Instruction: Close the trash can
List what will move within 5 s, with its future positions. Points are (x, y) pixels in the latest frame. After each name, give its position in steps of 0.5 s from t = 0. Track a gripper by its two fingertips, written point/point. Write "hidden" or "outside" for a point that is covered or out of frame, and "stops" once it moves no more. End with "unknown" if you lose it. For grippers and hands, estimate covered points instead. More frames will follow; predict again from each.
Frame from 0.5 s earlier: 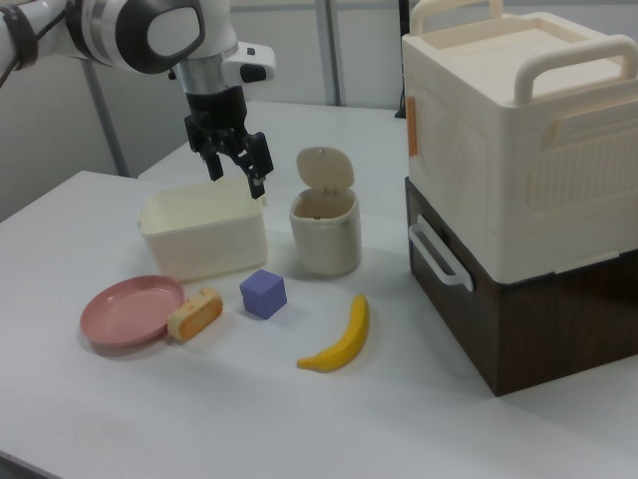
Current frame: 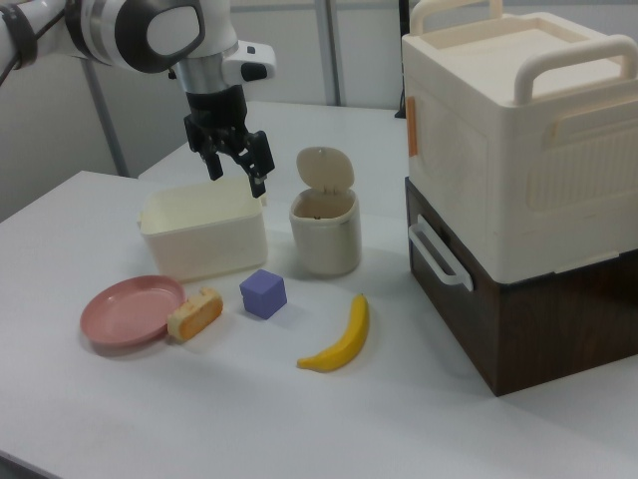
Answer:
gripper: (260, 194)/(221, 178) (260, 193)/(221, 178) (260, 193)/(221, 178) (260, 194)/(221, 179) (260, 193)/(220, 178) (259, 194)/(221, 179) (254, 194)/(244, 192) (282, 170)/(282, 170) (324, 145)/(324, 145) (327, 128)/(327, 128) (316, 132)/(316, 131)

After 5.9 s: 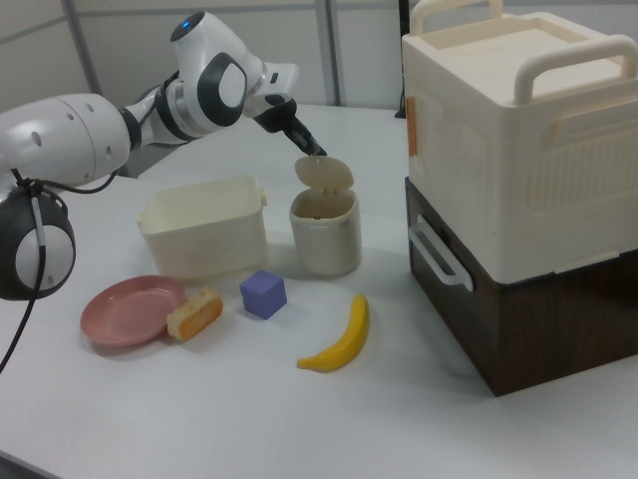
cream trash can lid: (324, 173) (322, 186) (323, 195) (324, 202) stops
gripper: (323, 155)/(323, 155) (318, 180)/(318, 180) (317, 207)/(317, 207) (323, 209)/(323, 209) (324, 214)/(324, 214) (325, 214)/(325, 214) (335, 177)/(335, 177) (318, 175)/(318, 175) (263, 201)/(239, 194) (261, 177)/(220, 163) (250, 184)/(209, 169)

